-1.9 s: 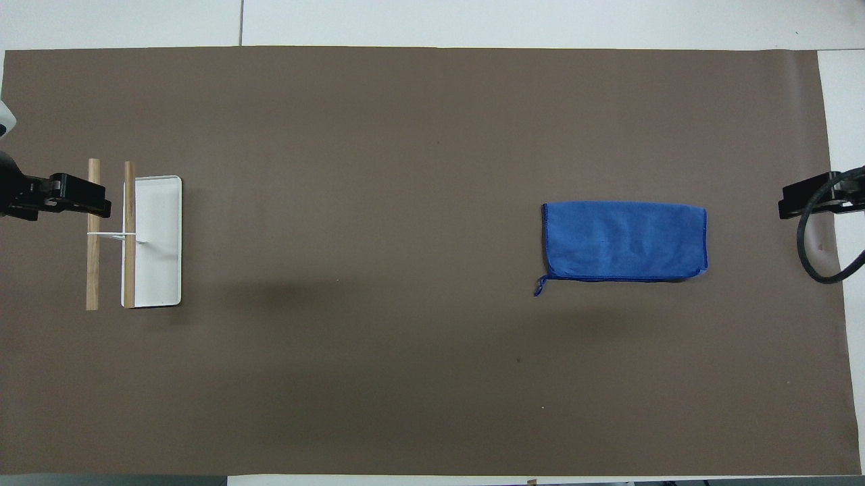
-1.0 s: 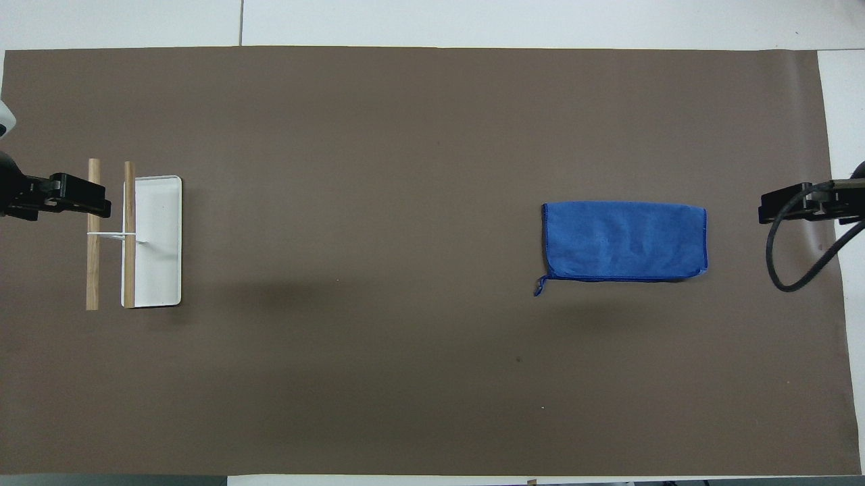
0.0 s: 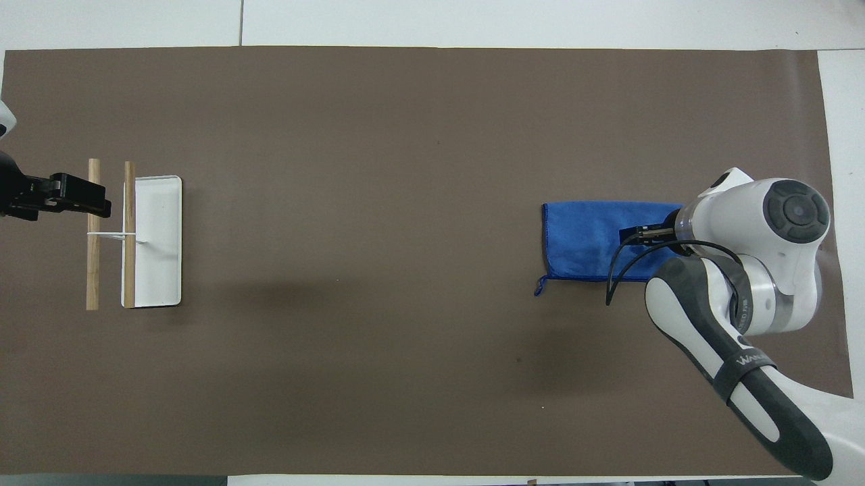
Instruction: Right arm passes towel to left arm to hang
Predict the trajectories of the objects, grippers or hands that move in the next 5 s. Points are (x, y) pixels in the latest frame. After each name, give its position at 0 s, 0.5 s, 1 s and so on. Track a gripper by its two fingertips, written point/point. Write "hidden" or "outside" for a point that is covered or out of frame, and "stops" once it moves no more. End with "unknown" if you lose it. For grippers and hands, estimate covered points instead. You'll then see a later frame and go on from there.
blue towel: (624, 242) (624, 242) (624, 242) (622, 239) (602, 218) (538, 183) (407, 158) (320, 152) (278, 170) (253, 185) (253, 185)
robot's left gripper: (106, 210)/(38, 214) (106, 210)/(38, 214) (106, 210)/(38, 214) (106, 210)/(38, 214) (106, 210)/(38, 214) (106, 210)/(38, 214) (106, 210)/(38, 214) (113, 211)/(46, 215) (175, 181)/(122, 216) (209, 170)/(180, 230) (228, 175)/(226, 239)
robot's right gripper: (675, 235)/(626, 238) (671, 239)/(625, 246) (666, 245)/(628, 251) (647, 244)/(640, 245) (643, 214)/(639, 214) (558, 174)/(555, 173) (415, 137)/(412, 134) (346, 123)/(346, 119) (302, 145)/(302, 140) (273, 160)/(272, 155) (276, 158)/(274, 154)

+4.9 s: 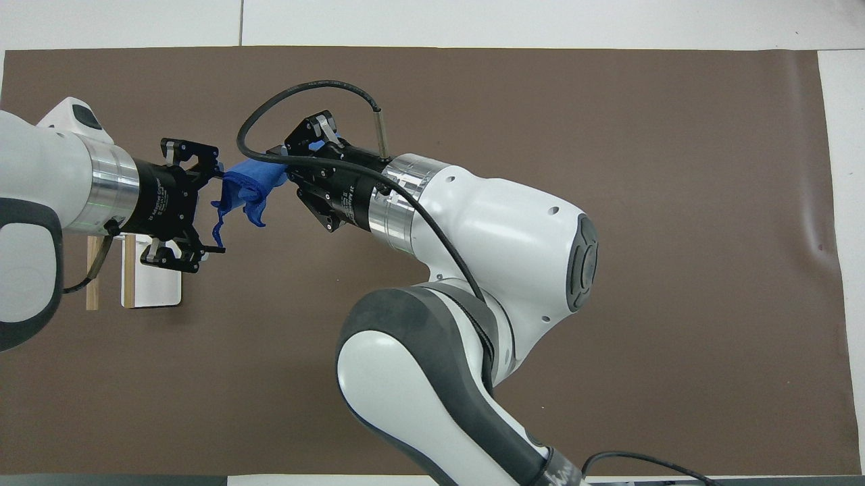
blue towel: (253, 185) (255, 184) (257, 184) (257, 182) (257, 181) (270, 179) (249, 179) (240, 204) (186, 225) (125, 238) (98, 238)
robot's left gripper: (229, 180)/(220, 245) (222, 155)/(238, 218) (229, 155)/(247, 207) (246, 173)/(251, 187) (248, 178)/(248, 179) (241, 166)/(241, 167) (217, 152)/(218, 154) (213, 170)/(213, 171) (150, 200)/(150, 202) (61, 216)/(61, 218) (8, 213)/(7, 214)
robot's right gripper: (275, 158)/(274, 154) (276, 158)/(274, 154) (276, 159)/(275, 154) (277, 159)/(276, 155) (278, 160)/(277, 155) (294, 169)/(282, 139) (422, 159)/(375, 131) (571, 143)/(518, 135) (685, 161)/(623, 158) (828, 216)/(751, 211) (862, 226)/(778, 223)

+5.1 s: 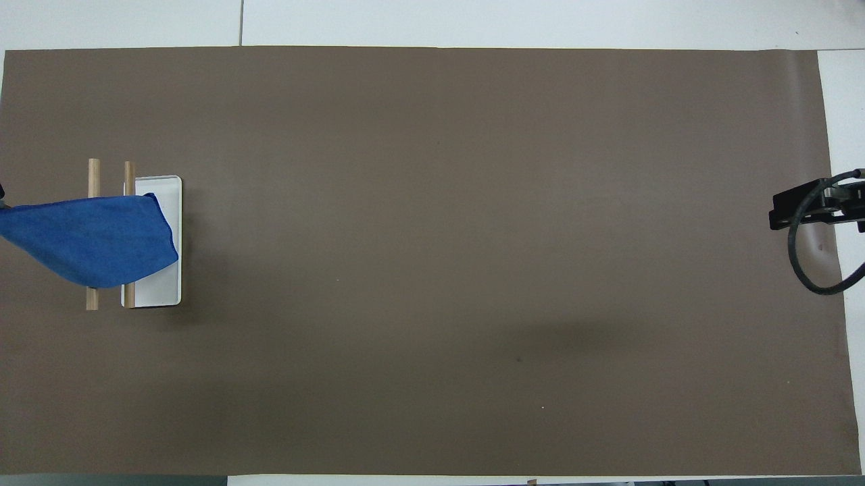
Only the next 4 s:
blue towel: (95, 238) (106, 237) (113, 231) (123, 232) stops
robot's left gripper: (7, 211)/(6, 213) (27, 200)/(26, 202) (38, 188)/(37, 189) (44, 181)/(35, 200) (43, 174)/(15, 222) (125, 157)/(81, 197) (143, 176)/(84, 203) (83, 192)/(13, 210) (89, 207)/(19, 219)
robot's right gripper: (861, 223)/(777, 221) (838, 216)/(756, 216) (838, 217)/(755, 216) (831, 218)/(750, 214) (831, 217)/(750, 212) (835, 227)/(753, 221) stops

